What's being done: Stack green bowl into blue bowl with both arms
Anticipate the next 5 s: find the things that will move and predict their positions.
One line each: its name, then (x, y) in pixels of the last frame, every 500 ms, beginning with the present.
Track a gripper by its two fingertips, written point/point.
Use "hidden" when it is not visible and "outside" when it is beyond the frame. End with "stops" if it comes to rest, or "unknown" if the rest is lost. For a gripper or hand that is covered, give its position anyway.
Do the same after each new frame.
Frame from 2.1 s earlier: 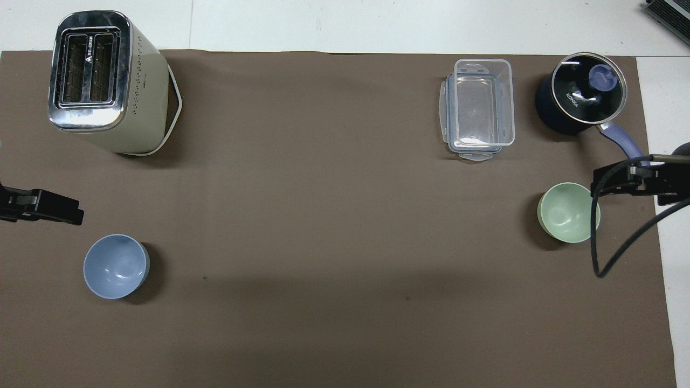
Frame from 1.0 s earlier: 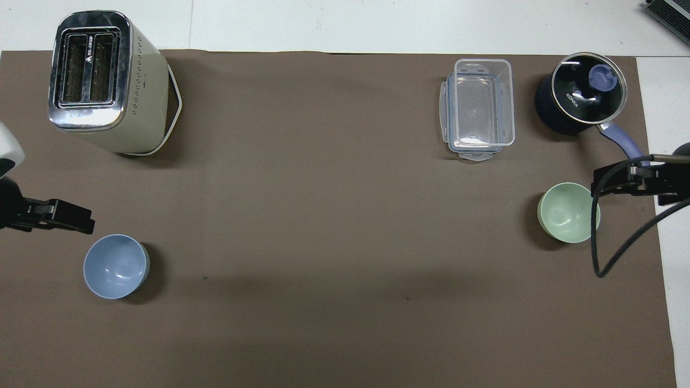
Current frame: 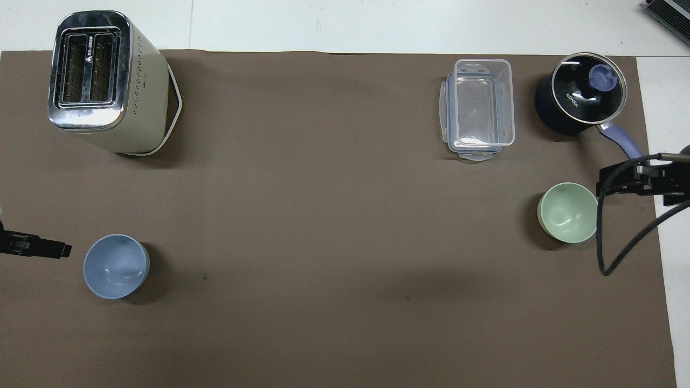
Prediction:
blue bowl: (115, 266) (115, 266) (117, 267) (102, 258) (151, 233) (233, 225) (296, 241) (319, 247) stops
robot's left gripper: (68, 253)/(26, 246) (93, 263)/(64, 258) (94, 262)/(91, 262) (76, 249)/(75, 249) (140, 225)/(138, 225) (231, 227)/(230, 227) (297, 246)/(289, 247) (269, 201)/(231, 209) (169, 185)/(125, 187) (99, 185)/(45, 186) (83, 186)/(24, 187)
robot's right gripper: (667, 197)/(602, 189) (667, 197)/(602, 189) (667, 197)/(602, 189) (668, 197)/(603, 189) (672, 175)/(609, 167) (688, 169)/(631, 167) (672, 186)/(624, 184) (643, 195)/(601, 193) (613, 210)/(574, 209) (600, 209)/(583, 209) (594, 206)/(592, 206)

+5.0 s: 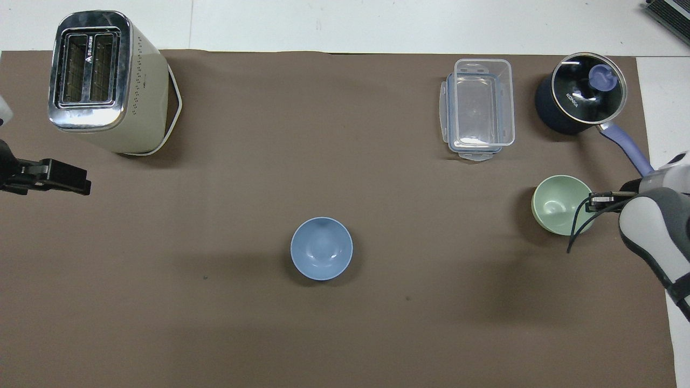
green bowl: (563, 205) (566, 207) (452, 229) (349, 240) (329, 244) (321, 248) stops
robot's left gripper: (83, 186)/(24, 187) (81, 187)/(23, 187) (80, 187)/(22, 188) (80, 187)/(22, 188) (80, 187)/(22, 188) (80, 187)/(22, 188) (80, 187)/(22, 188) (80, 187)/(22, 188) (80, 187)/(22, 188) (81, 188)/(23, 189) (121, 202)/(66, 201)
robot's right gripper: (594, 206)/(592, 206) (577, 210)/(575, 210) (475, 224)/(473, 225) (382, 236)/(380, 236) (361, 238)/(359, 238) (355, 242)/(353, 243) (350, 245)/(348, 246) (353, 243)/(352, 244) (358, 242)/(347, 244) (399, 219)/(358, 222) (496, 199)/(449, 194)

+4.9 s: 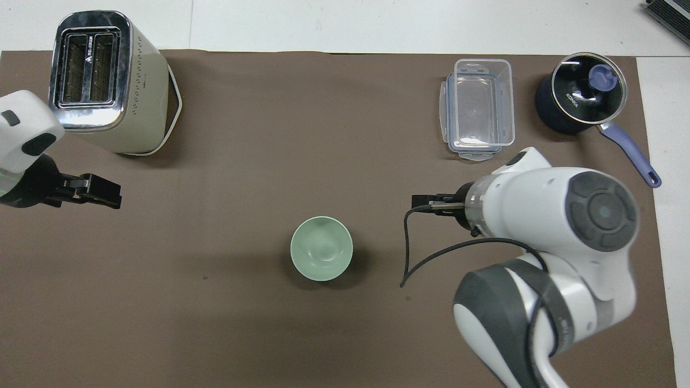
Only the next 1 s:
robot's left gripper: (109, 199)/(54, 199) (104, 193)/(48, 192) (64, 187)/(6, 186)
robot's right gripper: (468, 205)/(422, 203) (583, 179)/(532, 170) (636, 169)/(574, 161)

